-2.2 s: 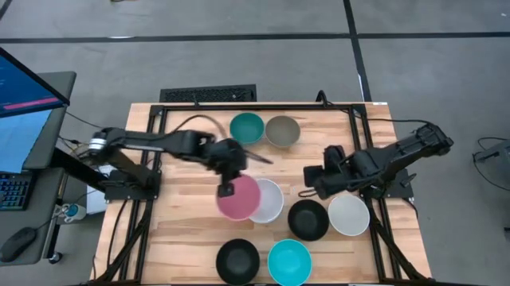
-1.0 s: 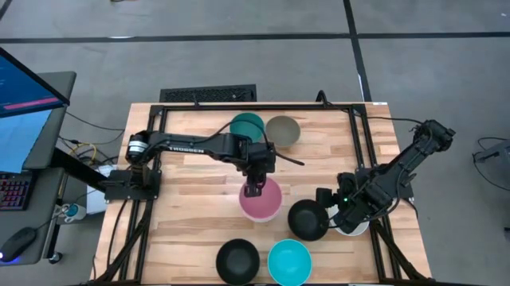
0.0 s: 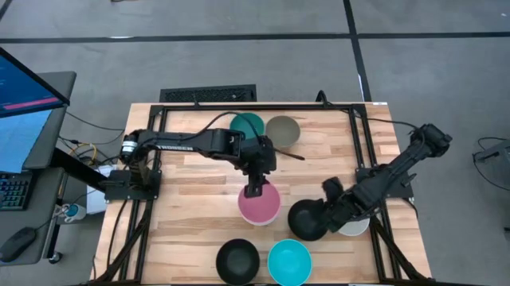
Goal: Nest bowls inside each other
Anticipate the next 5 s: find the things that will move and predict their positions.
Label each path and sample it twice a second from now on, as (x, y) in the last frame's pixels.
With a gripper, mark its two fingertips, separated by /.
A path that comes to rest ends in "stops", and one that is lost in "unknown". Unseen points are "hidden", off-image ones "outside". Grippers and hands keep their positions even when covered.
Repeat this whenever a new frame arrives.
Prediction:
black bowl: (308, 220) (308, 220) (307, 221) (304, 216) (299, 199) (276, 200) (261, 207) (258, 201) stops
robot's left gripper: (269, 175)/(269, 183) (265, 177)/(264, 186) (257, 170)/(256, 179) (245, 167)/(244, 175) (220, 173)/(221, 179) (208, 196)/(209, 202) (201, 207)/(202, 213) (198, 211)/(198, 218) (197, 210)/(196, 217) (199, 210)/(199, 217) (200, 207)/(201, 213)
robot's right gripper: (316, 207)/(327, 203) (316, 212)/(324, 204) (315, 212)/(321, 207) (317, 204)/(317, 204) (311, 190)/(311, 190) (283, 187)/(283, 186) (274, 196)/(274, 196) (270, 190)/(275, 188) (271, 198)/(279, 194) (277, 202)/(285, 198) (278, 199)/(283, 197)

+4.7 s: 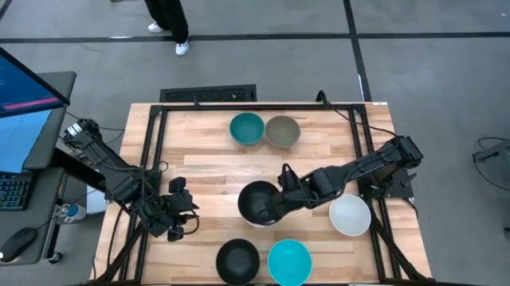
black bowl: (237, 261) (237, 261) (237, 261) (237, 261) (238, 262) (241, 265) (240, 265) (237, 265) (241, 249) (250, 206) (258, 204)
robot's left gripper: (199, 209)/(199, 216) (200, 207)/(200, 214) (200, 207)/(200, 214) (207, 227)/(207, 234) (228, 242)/(230, 252) (228, 242)/(231, 251) (228, 242)/(230, 251) (230, 247)/(231, 251) (239, 236)/(239, 236) (245, 176)/(245, 176) (253, 186)/(253, 186)
robot's right gripper: (278, 203)/(285, 200) (278, 198)/(283, 196) (278, 203)/(283, 201) (277, 190)/(284, 187) (296, 189)/(308, 179) (303, 194)/(315, 183) (304, 193)/(317, 183) (317, 216)/(330, 206) (313, 234)/(325, 223) (308, 237)/(318, 230) (308, 237)/(318, 231)

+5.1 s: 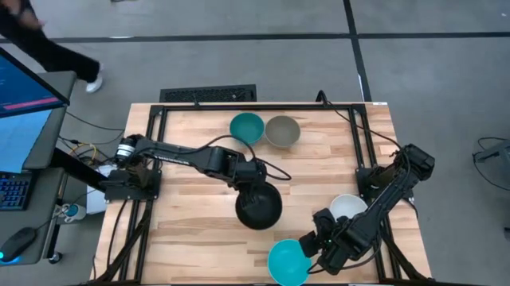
bright turquoise bowl: (289, 262) (289, 262) (289, 262) (289, 262) (286, 249) (281, 228) (270, 207) (259, 207) (262, 201) stops
robot's left gripper: (254, 188)/(254, 188) (257, 185)/(259, 189) (254, 182)/(256, 190) (254, 174)/(257, 183) (227, 197)/(230, 207) (221, 225)/(223, 232) (214, 203)/(215, 206) (217, 157)/(218, 160) (227, 142)/(227, 145) (241, 124)/(241, 124) (240, 132)/(239, 134)
robot's right gripper: (308, 237)/(318, 232) (304, 247)/(314, 241) (305, 254)/(315, 248) (301, 265)/(311, 259) (302, 255)/(302, 255) (297, 225)/(298, 224) (279, 193)/(281, 192) (268, 199)/(272, 197) (261, 187)/(272, 184) (270, 181)/(281, 177) (288, 149)/(299, 145)

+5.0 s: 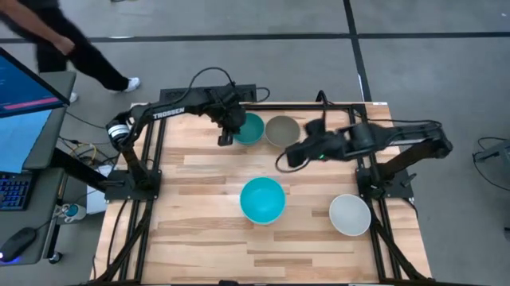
bright turquoise bowl: (263, 200) (263, 200) (263, 200) (263, 200) (263, 200) (263, 200) (263, 200) (263, 200) (262, 195) (261, 189) (260, 186)
dark teal bowl: (247, 129) (247, 129) (245, 127) (246, 117) (252, 123) (257, 154) (257, 173) (257, 192) (259, 191) (260, 185) (260, 183)
robot's left gripper: (240, 132)/(239, 134) (240, 135)/(239, 144) (243, 139)/(241, 146) (241, 135)/(241, 136) (252, 142)/(252, 142) (252, 178)/(252, 178) (242, 195)/(242, 195) (240, 211)/(240, 211) (248, 209)/(248, 209) (248, 202)/(248, 202) (249, 198)/(247, 199)
robot's right gripper: (288, 149)/(299, 145) (301, 123)/(312, 121) (302, 124)/(313, 123) (311, 129)/(320, 127) (309, 131)/(317, 131) (312, 128)/(320, 127) (307, 132)/(314, 132) (297, 127)/(303, 128) (295, 129)/(301, 130) (295, 128)/(302, 129) (298, 131)/(305, 132)

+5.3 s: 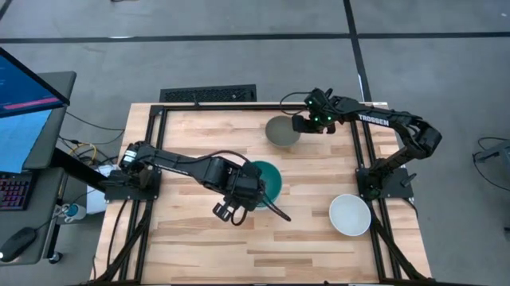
gray bowl: (282, 132) (282, 132) (283, 132) (284, 132) (292, 129) (297, 124) (266, 152) (263, 173) (262, 176) (258, 180) (257, 181)
robot's left gripper: (247, 194)/(243, 199) (250, 184)/(245, 192) (248, 177)/(244, 186) (243, 174)/(239, 183) (229, 163)/(226, 172) (204, 155)/(204, 163) (192, 155)/(193, 163) stops
robot's right gripper: (298, 132)/(305, 132) (298, 131)/(305, 132) (294, 131)/(301, 132) (294, 137)/(300, 138) (306, 131)/(306, 131) (307, 121)/(307, 121) (276, 148)/(277, 148) (280, 171)/(282, 171) (280, 167)/(283, 166) (272, 174)/(276, 172) (279, 166)/(283, 164)

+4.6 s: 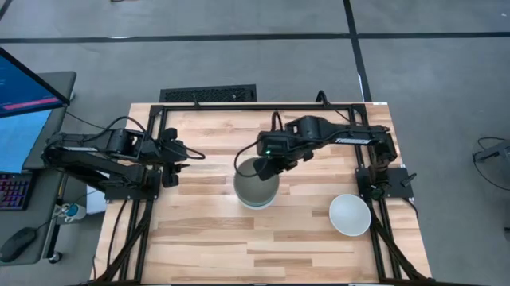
robot's left gripper: (189, 157)/(189, 165) (189, 157)/(190, 165) (189, 157)/(190, 165) (190, 157)/(190, 165) (192, 158)/(192, 166) (199, 156)/(199, 164) (202, 161)/(202, 169) stops
robot's right gripper: (273, 171)/(277, 169) (280, 166)/(284, 165) (274, 172)/(278, 170) (290, 171)/(295, 168) (337, 219)/(346, 217) (330, 230)/(345, 226) (326, 225)/(340, 220) (324, 228)/(338, 223) (329, 225)/(340, 221) (332, 224)/(337, 222) (329, 223)/(329, 222)

